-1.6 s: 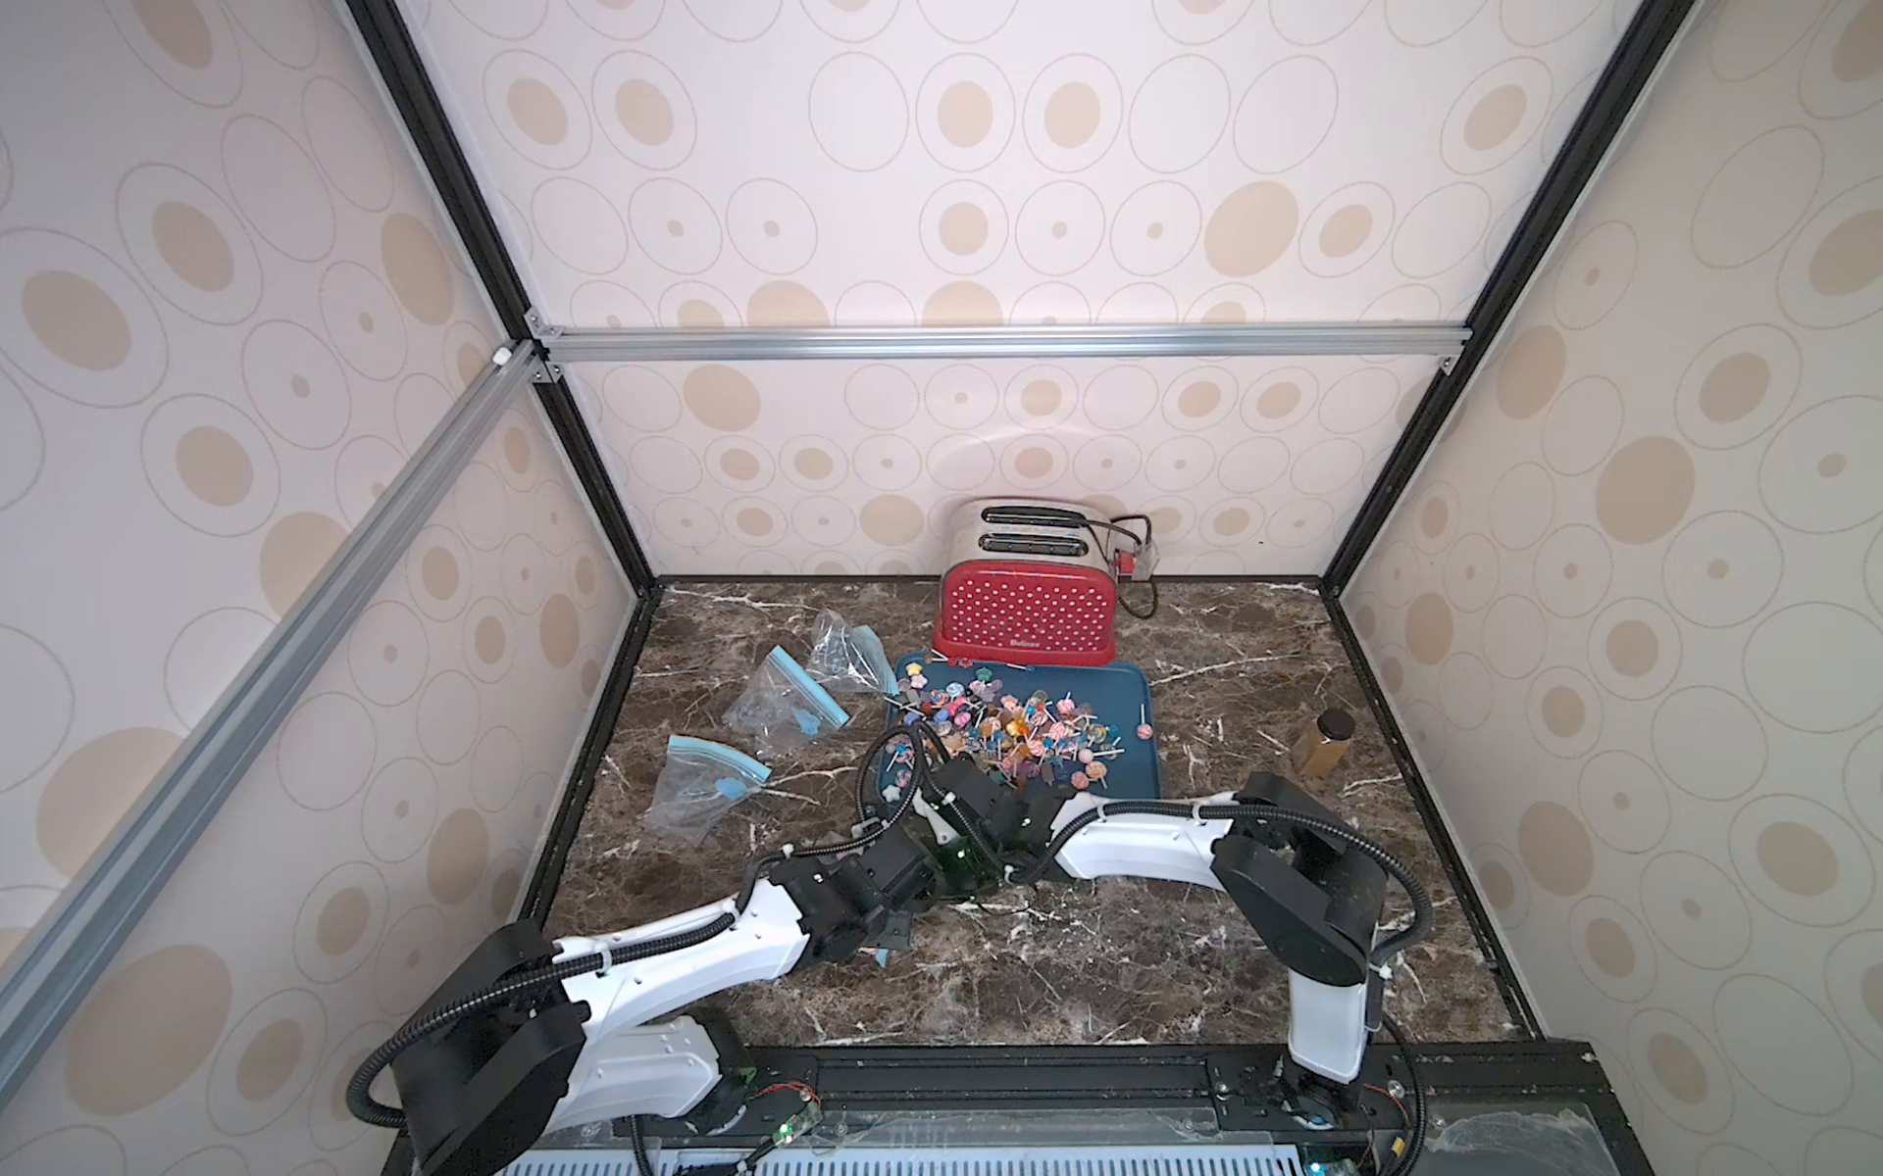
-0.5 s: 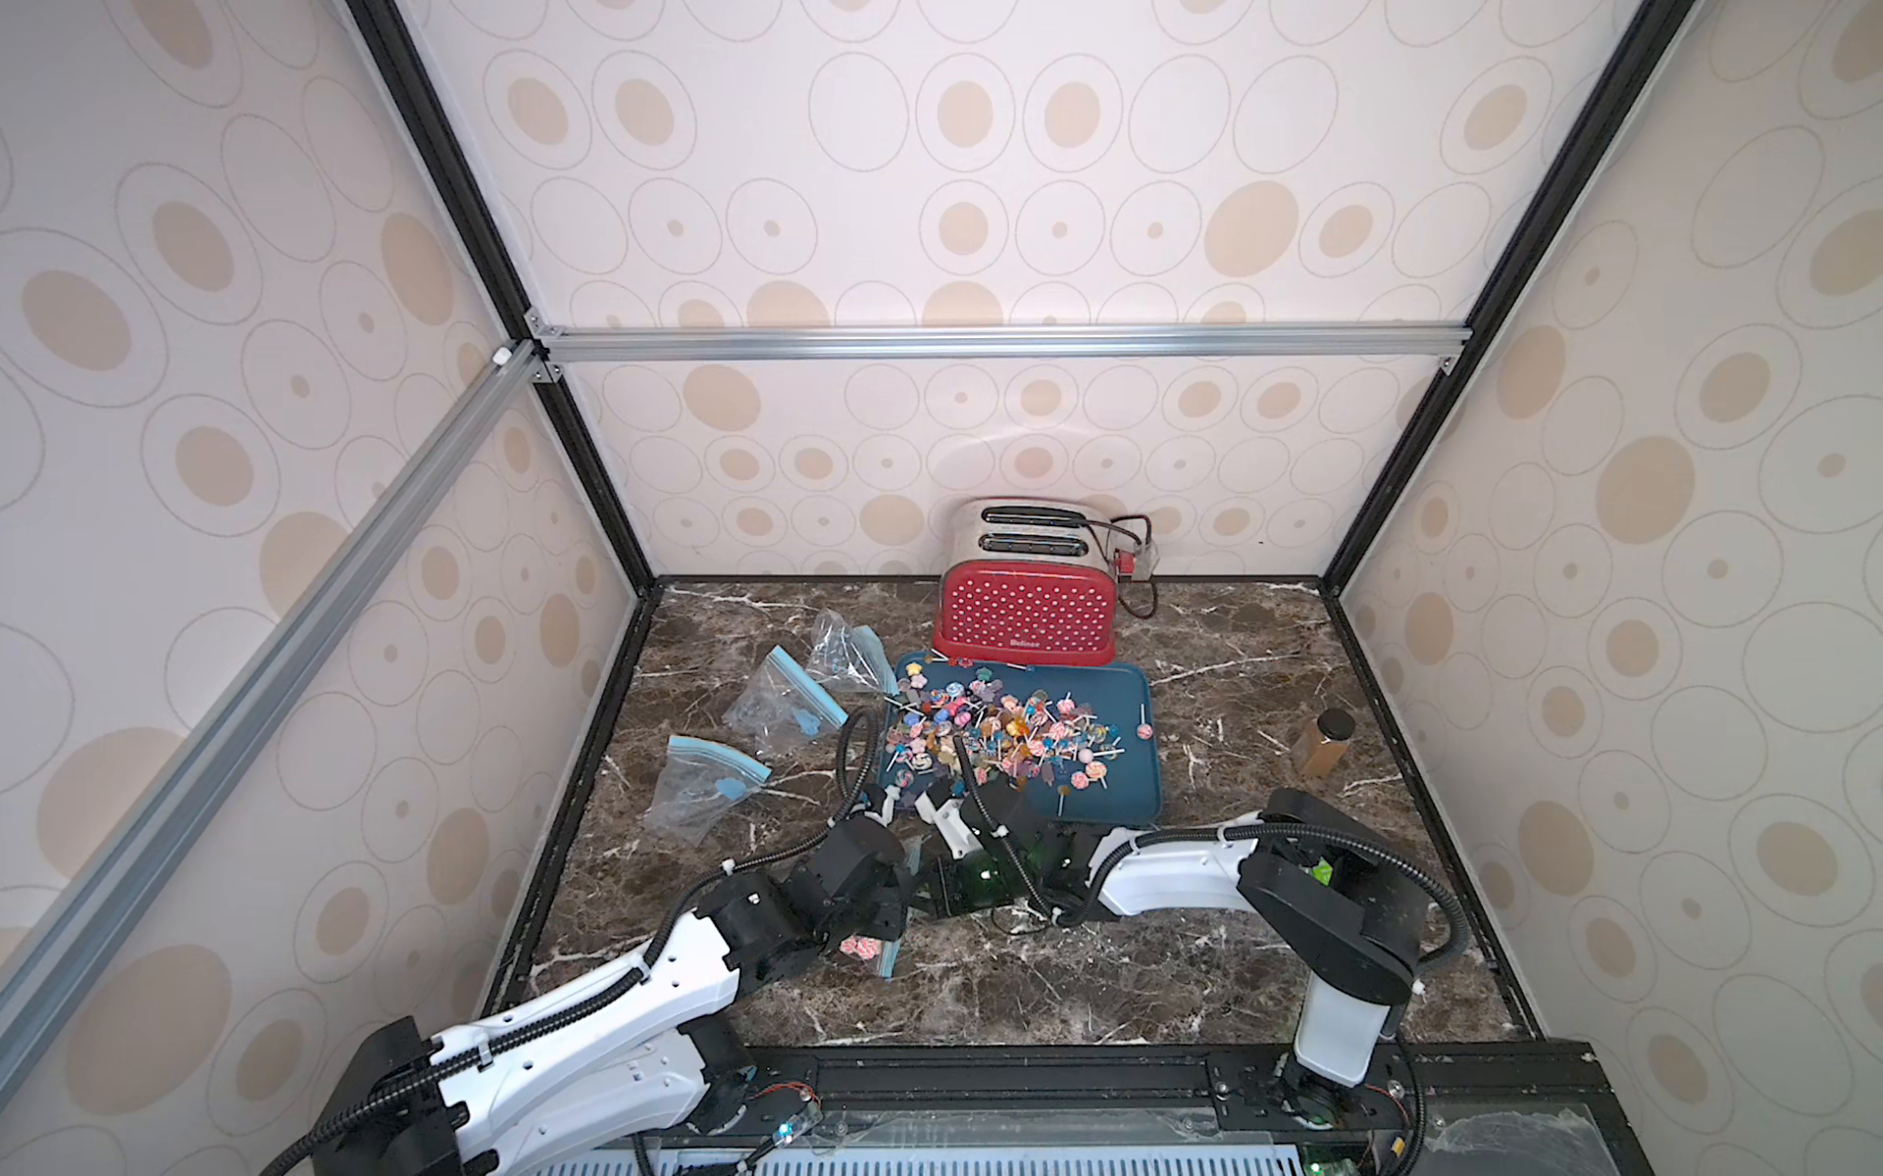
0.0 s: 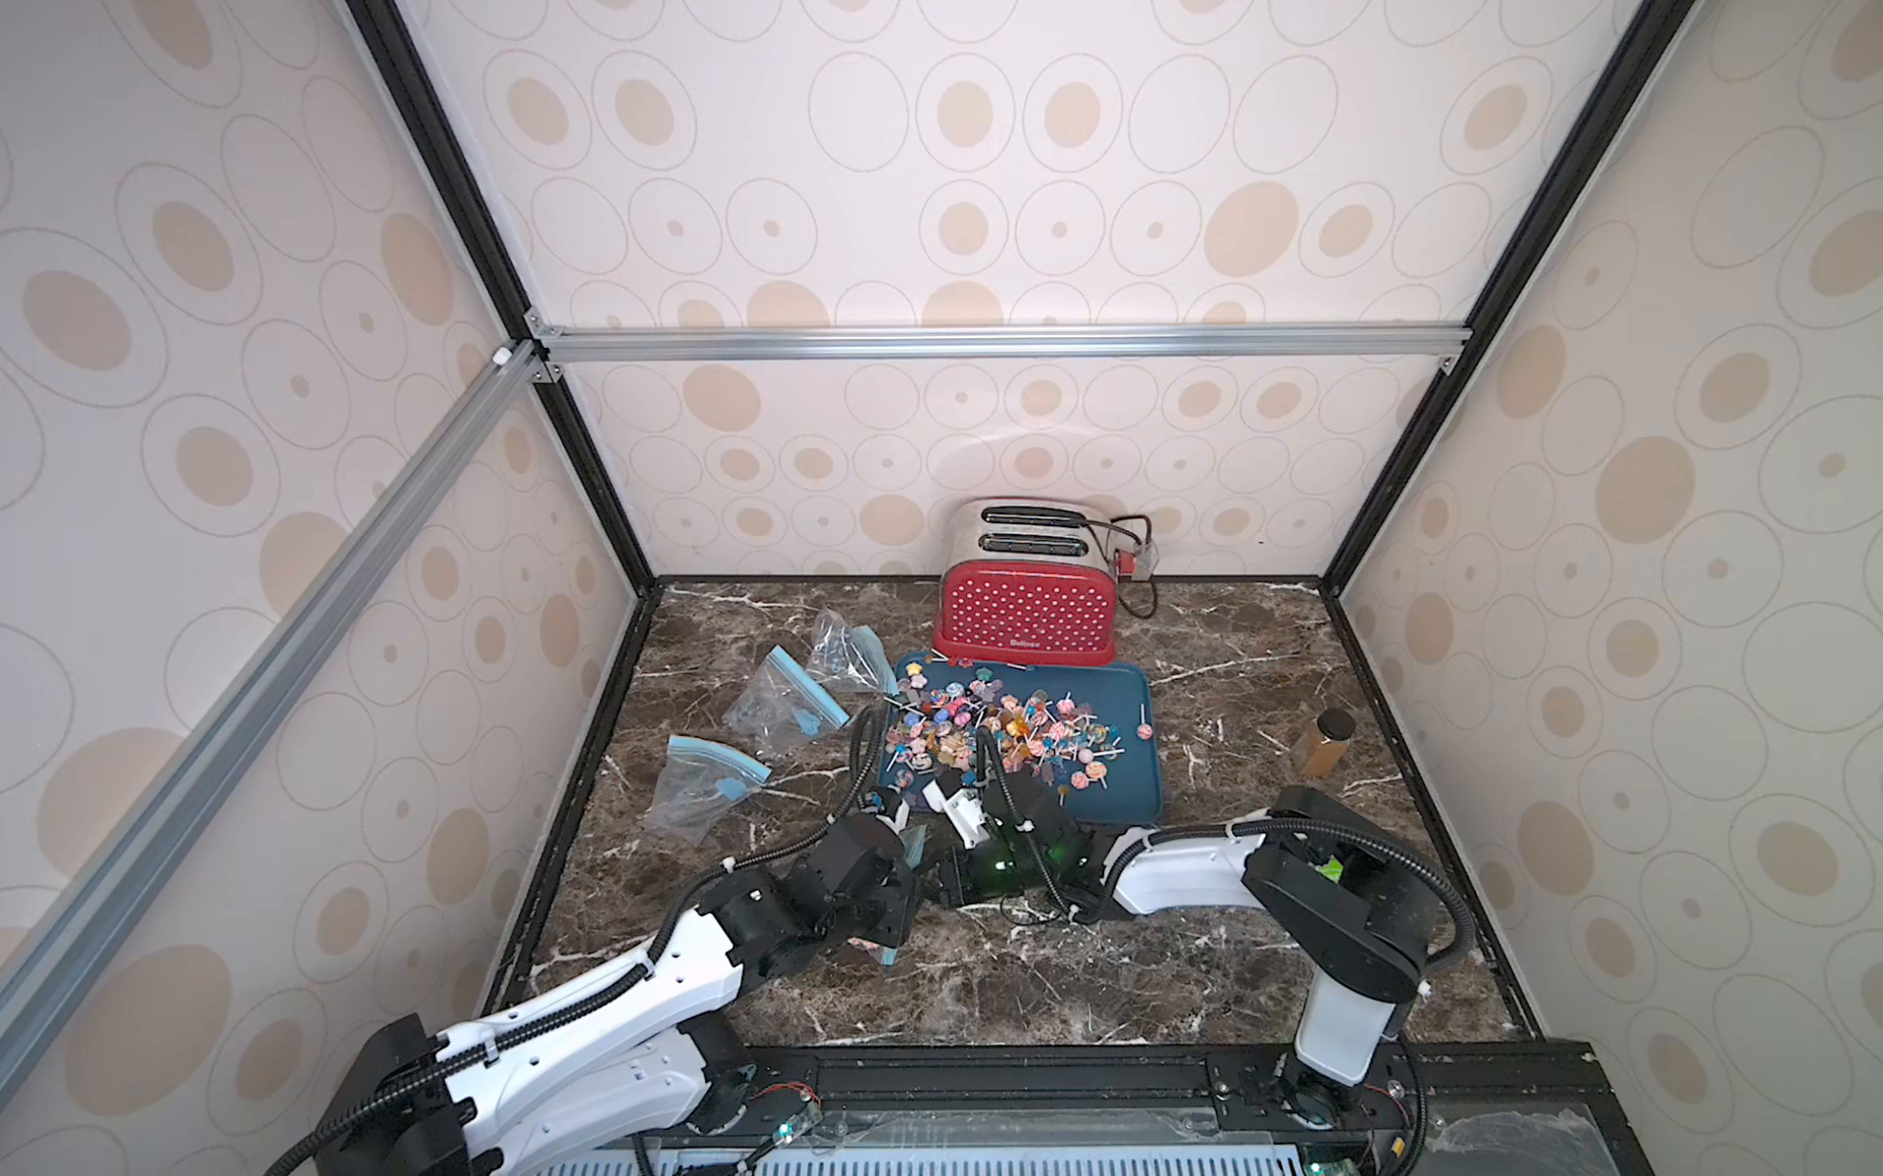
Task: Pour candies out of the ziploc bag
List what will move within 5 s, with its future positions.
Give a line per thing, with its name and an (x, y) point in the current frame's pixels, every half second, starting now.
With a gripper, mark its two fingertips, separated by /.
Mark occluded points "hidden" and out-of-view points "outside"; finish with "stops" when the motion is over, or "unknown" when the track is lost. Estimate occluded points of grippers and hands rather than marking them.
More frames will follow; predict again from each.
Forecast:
ziploc bag of candies: (871, 900) (874, 897) (874, 897) (874, 897) (874, 897) (874, 899) (874, 900) (879, 897) (889, 883) (904, 885) (920, 892)
left gripper: (912, 882)/(903, 870) (921, 876)/(912, 864) (918, 873)/(909, 861) (919, 873)/(910, 861) (921, 873)/(912, 861) (921, 873)/(912, 861) (923, 875)/(914, 864) (929, 876)/(920, 864) (923, 857)/(911, 848) stops
right gripper: (927, 894)/(924, 873) (924, 888)/(921, 870) (924, 888)/(921, 870) (924, 888)/(921, 870) (924, 888)/(921, 871) (924, 892)/(921, 875) (919, 896)/(916, 878) (916, 908)/(910, 891) (924, 909)/(919, 889) (945, 906)/(941, 885) (969, 904)/(965, 881)

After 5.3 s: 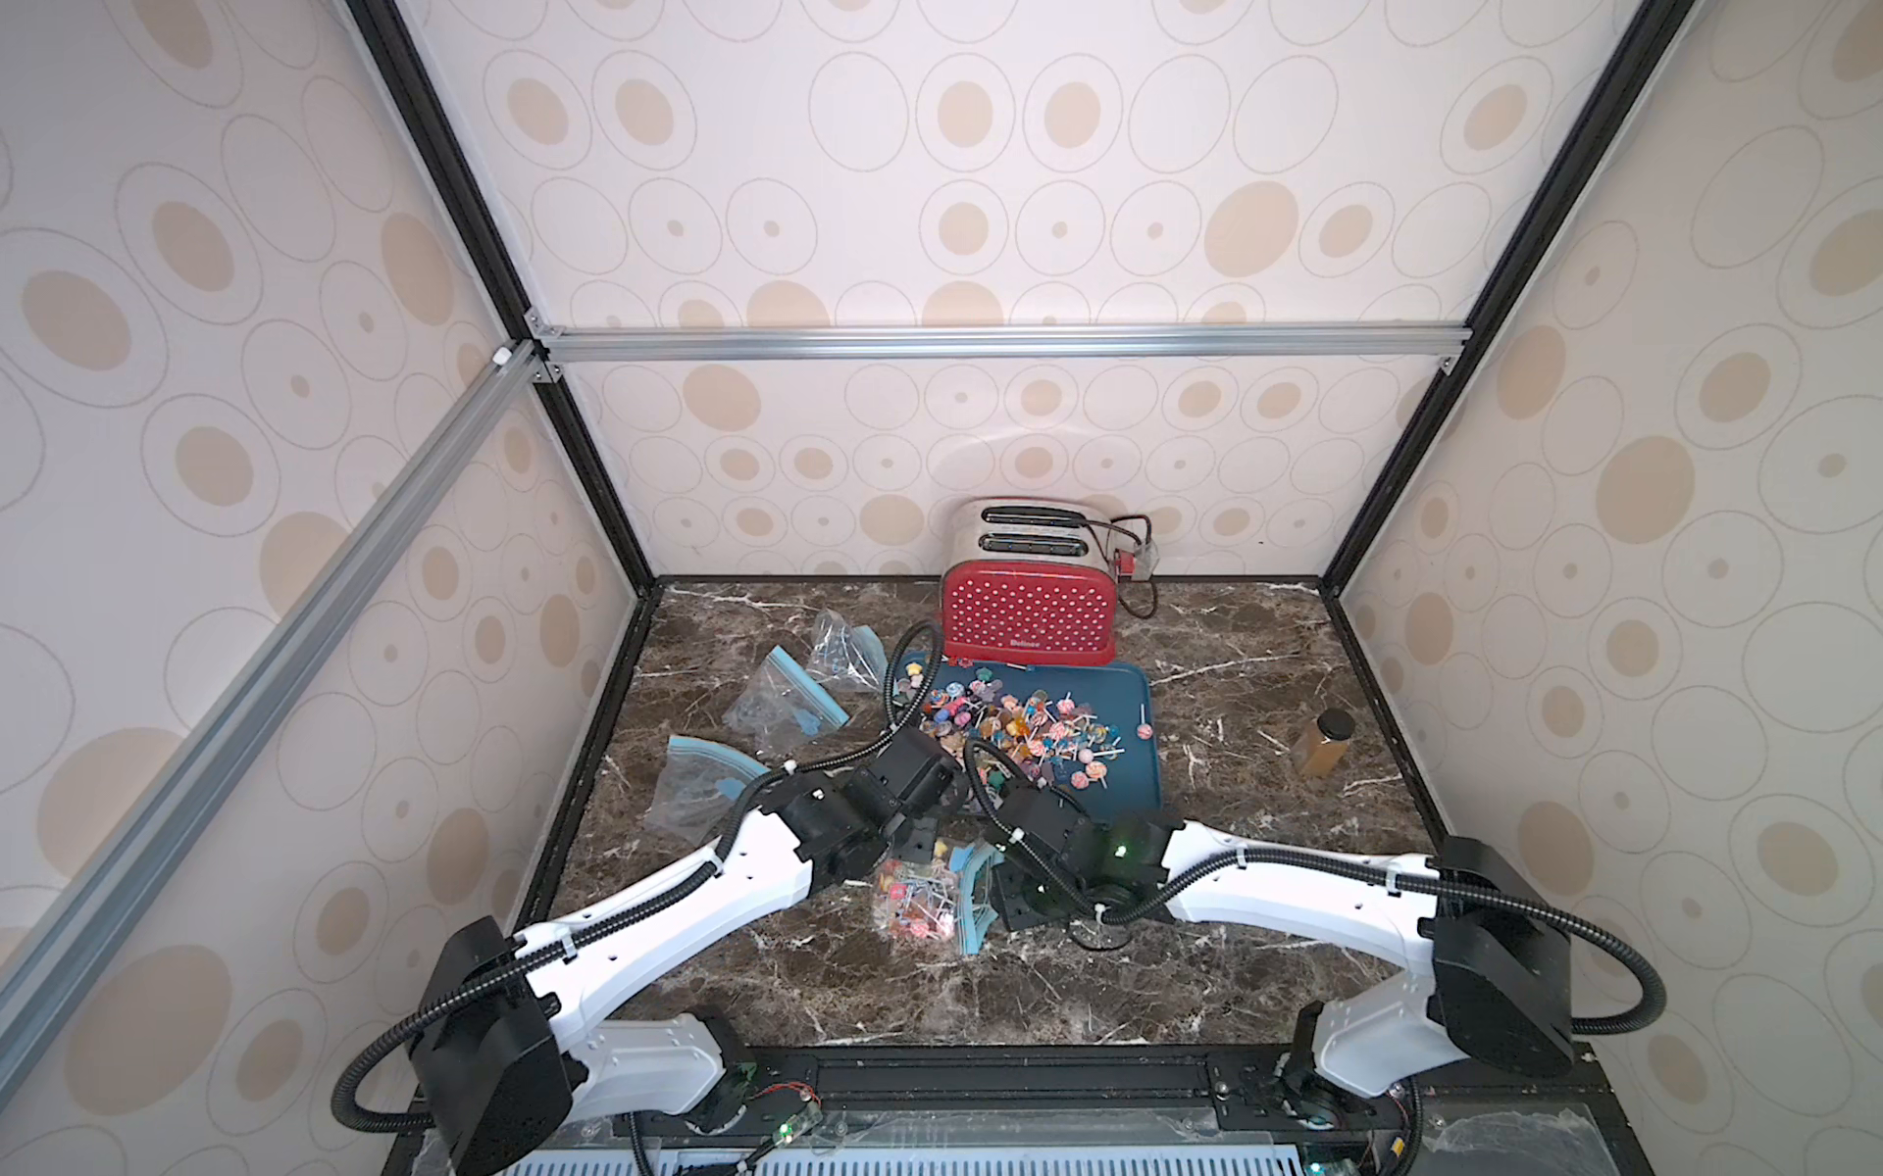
ziploc bag of candies: (930, 897) (930, 897) (927, 891) (956, 865) (1006, 826) (970, 871) (965, 901) stops
left gripper: (938, 850)/(921, 844) (915, 856)/(897, 850) (897, 873)/(889, 853) (894, 873)/(888, 843) (891, 867)/(886, 838) (877, 861)/(873, 832) (895, 890)/(890, 860) (924, 906)/(916, 878) (947, 901)/(937, 878) stops
right gripper: (983, 903)/(980, 879) (953, 911)/(950, 891) (945, 906)/(938, 891) (957, 870)/(951, 858) (1015, 820)/(1009, 808) (979, 853)/(971, 841) (980, 897)/(973, 885) (989, 920)/(983, 908) stops

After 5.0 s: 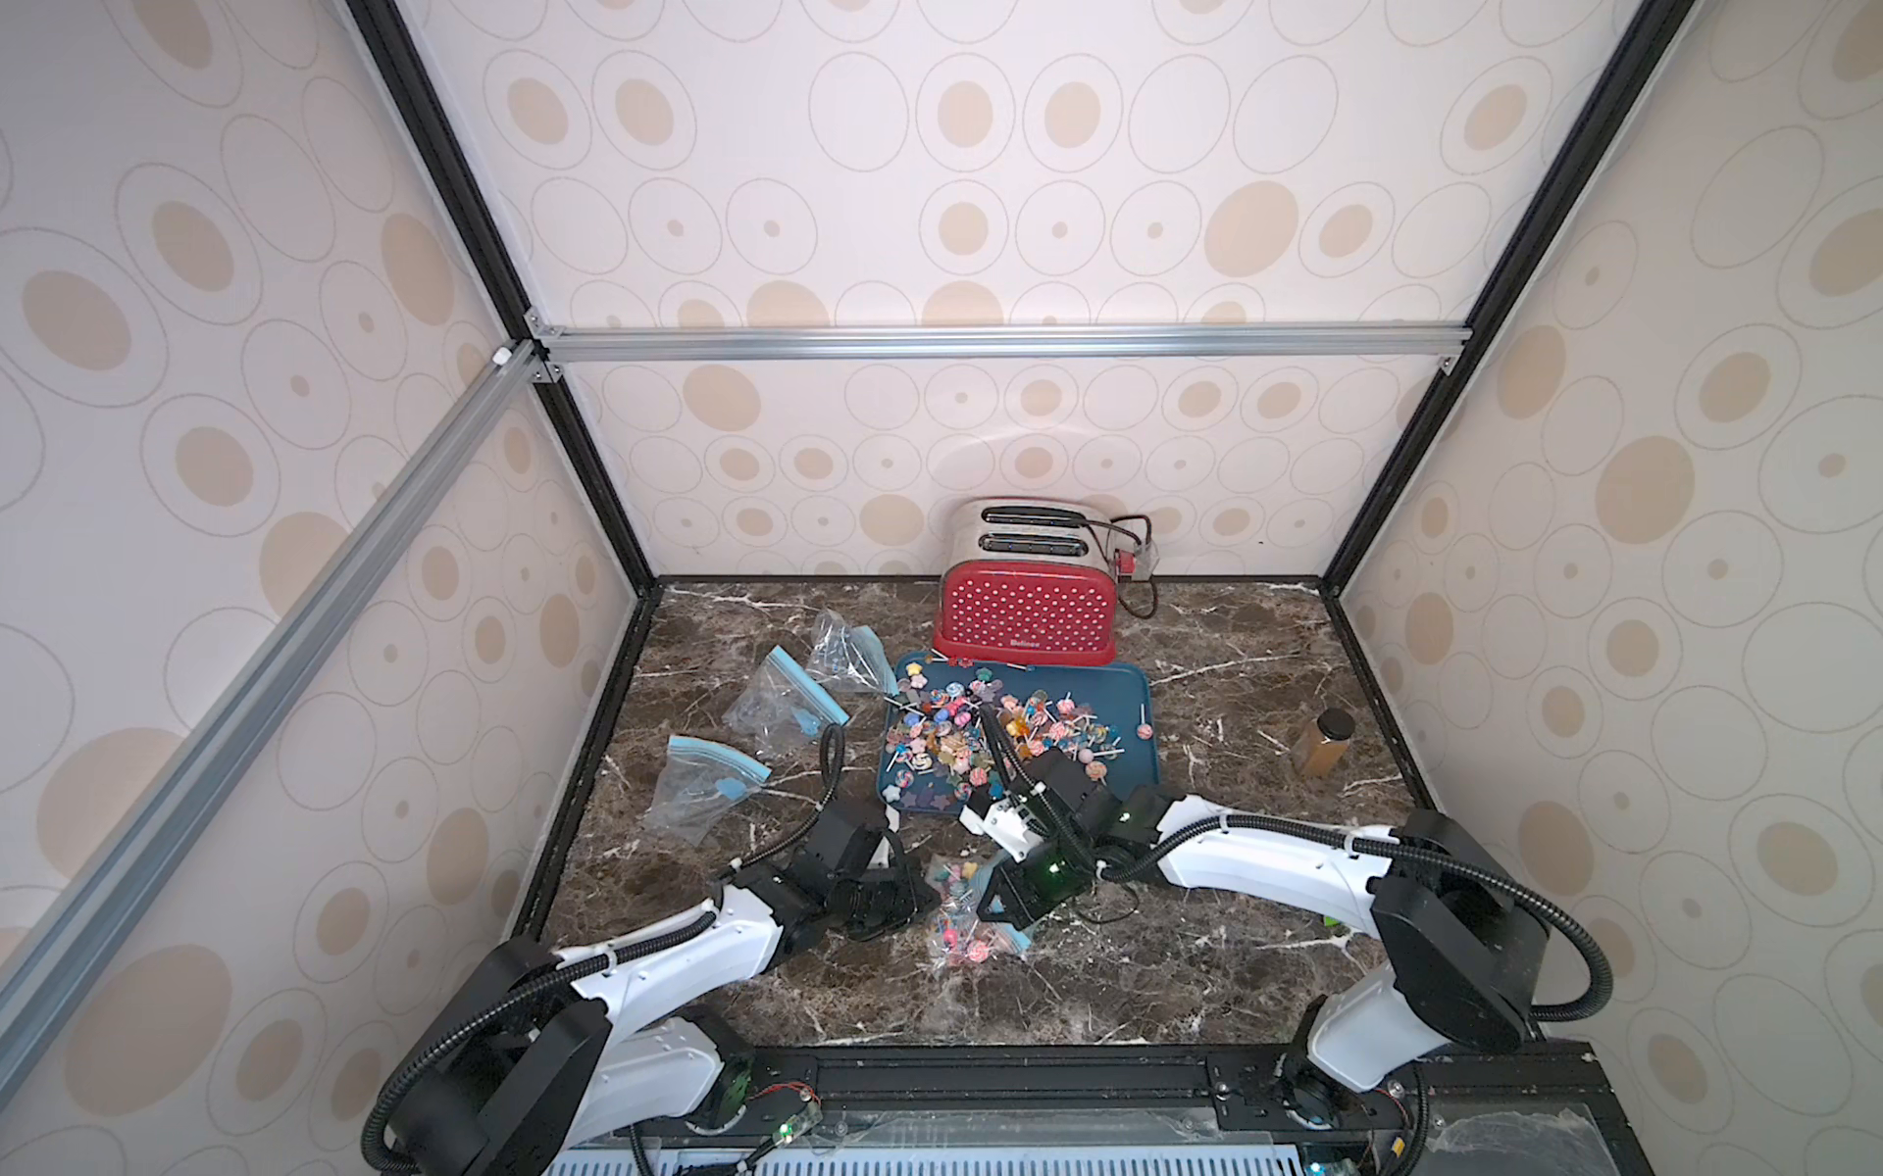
ziploc bag of candies: (974, 911) (982, 872) (999, 800) (1016, 731) (1019, 723) (1020, 722) (1018, 718) (1015, 711) (1001, 708) (960, 706) (920, 703)
left gripper: (941, 900)/(938, 888) (953, 860)/(950, 851) (979, 783)/(975, 774) (1009, 700)/(1003, 692) (1018, 677)/(1012, 671) (1018, 671)/(1011, 666) (1018, 666)/(1009, 663) (1019, 661)/(1011, 659) (1019, 662)/(1010, 659) (983, 666)/(973, 663) (948, 669)/(937, 666)
right gripper: (989, 920)/(983, 908) (991, 875)/(983, 863) (1013, 802)/(1005, 790) (1043, 736)/(1037, 724) (1052, 733)/(1046, 721) (1053, 735)/(1048, 723) (1055, 735)/(1048, 721) (1061, 734)/(1052, 715) (1068, 733)/(1062, 706) (1091, 740)/(1087, 713) (1115, 748)/(1112, 719)

